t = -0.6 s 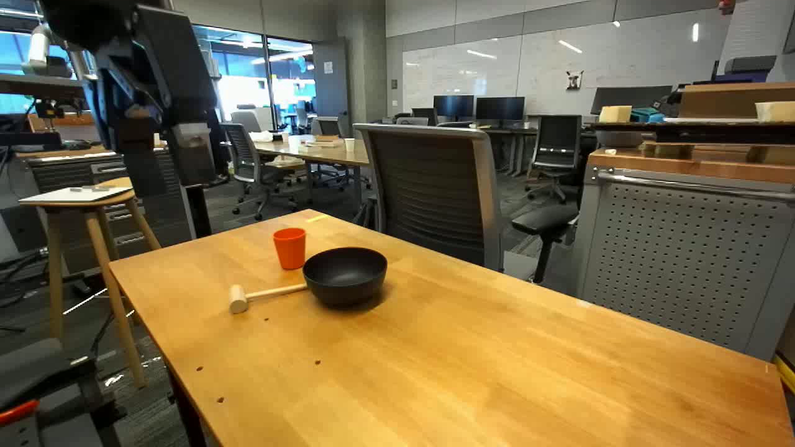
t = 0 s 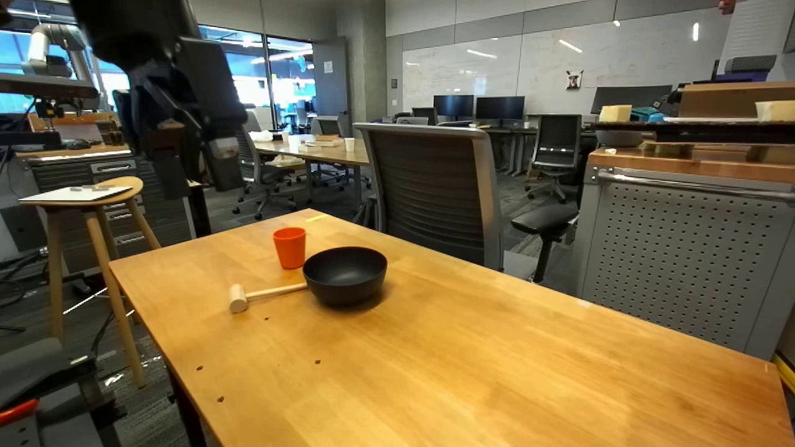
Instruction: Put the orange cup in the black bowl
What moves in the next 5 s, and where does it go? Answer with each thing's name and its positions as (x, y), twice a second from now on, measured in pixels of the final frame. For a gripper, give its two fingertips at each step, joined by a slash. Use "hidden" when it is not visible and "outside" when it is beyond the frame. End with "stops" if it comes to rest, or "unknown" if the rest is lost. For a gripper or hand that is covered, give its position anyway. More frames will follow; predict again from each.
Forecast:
orange cup: (289, 248) (289, 248) (289, 248) (289, 248) (289, 248) (292, 247) (297, 242) (301, 226) (335, 214) (354, 251) (340, 253)
gripper: (228, 188)/(179, 198) (301, 207)/(254, 206) (316, 221)/(275, 215) (336, 228)/(298, 224) (336, 235)/(301, 228) (328, 247)/(300, 241) (319, 250)/(310, 248) (317, 224)/(314, 223) (357, 210)/(354, 210) (375, 255)/(372, 255) (357, 252)/(354, 251)

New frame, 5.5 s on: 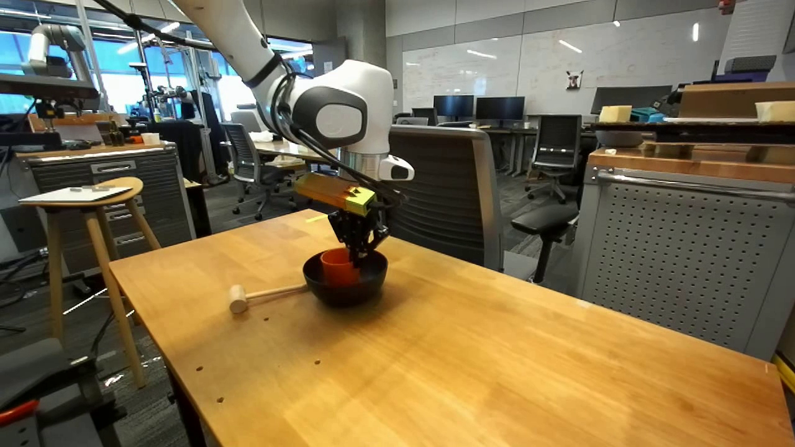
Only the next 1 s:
gripper: (358, 267)/(354, 266) (372, 258)/(349, 251) (362, 195)/(316, 191)

